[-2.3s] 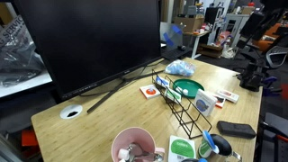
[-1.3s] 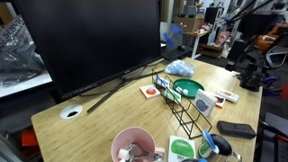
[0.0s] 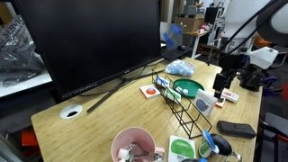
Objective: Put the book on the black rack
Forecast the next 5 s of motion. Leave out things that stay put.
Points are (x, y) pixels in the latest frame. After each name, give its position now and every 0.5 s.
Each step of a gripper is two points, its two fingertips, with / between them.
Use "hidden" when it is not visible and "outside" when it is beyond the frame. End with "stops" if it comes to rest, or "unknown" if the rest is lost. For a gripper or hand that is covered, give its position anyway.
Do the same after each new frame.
white book with blue circle: (205, 103) (205, 103) (205, 103) (205, 103) (206, 103) (207, 97) (207, 85) (207, 72) (204, 72) (202, 78) (202, 85)
gripper: (225, 88)/(217, 97) (218, 93)/(209, 102) (214, 94)/(204, 101) (211, 95)/(201, 101) (207, 98)/(203, 101) (208, 98)/(206, 99) (211, 82)/(209, 84) (206, 65)/(205, 67) (201, 74)/(202, 76) (200, 74)/(201, 77) (201, 83)/(202, 85)

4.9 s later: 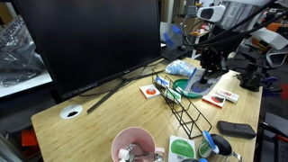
white book with blue circle: (202, 82) (199, 91) (195, 99) (195, 100) (198, 101) (201, 100) (202, 108) (201, 114) (200, 118) (197, 122) (196, 123)
gripper: (200, 80)/(202, 82) (199, 90)/(201, 93) (195, 97)/(197, 100) (195, 98)/(197, 100) (198, 99)/(201, 102) (202, 98)/(204, 101) (202, 106)/(204, 108) (202, 113)/(204, 115) (200, 116)/(202, 119) (197, 120)/(200, 122) (195, 119)/(198, 123)

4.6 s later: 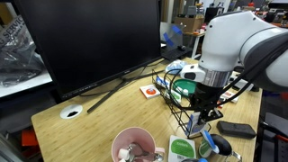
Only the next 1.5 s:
gripper: (197, 120)/(199, 123) (193, 117)/(199, 123) (185, 104)/(197, 116) (184, 84)/(197, 99)

